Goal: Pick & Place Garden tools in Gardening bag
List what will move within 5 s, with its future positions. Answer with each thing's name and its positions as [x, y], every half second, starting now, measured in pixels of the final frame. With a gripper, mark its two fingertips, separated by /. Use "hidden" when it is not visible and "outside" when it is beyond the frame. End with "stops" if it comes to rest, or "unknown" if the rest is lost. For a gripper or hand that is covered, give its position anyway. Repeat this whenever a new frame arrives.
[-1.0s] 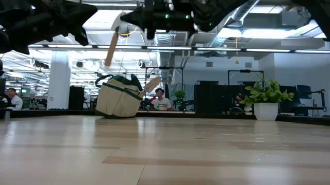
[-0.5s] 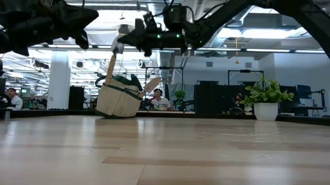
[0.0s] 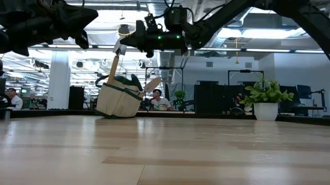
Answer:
metal trowel with wooden handle: [117, 60] [115, 82] [114, 85] stops
robot's left gripper: [98, 13]/[98, 13] [98, 13]/[98, 13] [98, 13]/[98, 13] [98, 13]/[98, 13] [102, 31]/[102, 31] [101, 21]/[101, 21] [87, 17]/[87, 17] [88, 28]/[88, 28] [91, 36]/[91, 36] [92, 52]/[92, 52] [92, 55]/[92, 55]
robot's right gripper: [120, 40]/[120, 40] [118, 60]/[118, 60] [114, 65]/[114, 65] [116, 48]/[119, 54] [131, 25]/[131, 26] [157, 24]/[157, 24] [183, 9]/[183, 9] [209, 18]/[209, 18] [216, 16]/[216, 16] [216, 16]/[216, 16] [227, 8]/[227, 8]

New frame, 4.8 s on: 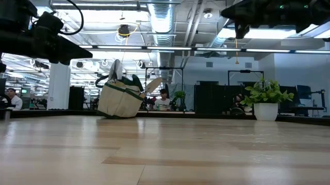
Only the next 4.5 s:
robot's right gripper: [219, 14]/[219, 14] [240, 4]/[240, 4] [256, 18]/[256, 18] [256, 30]/[256, 30] [258, 45]/[258, 45] stops

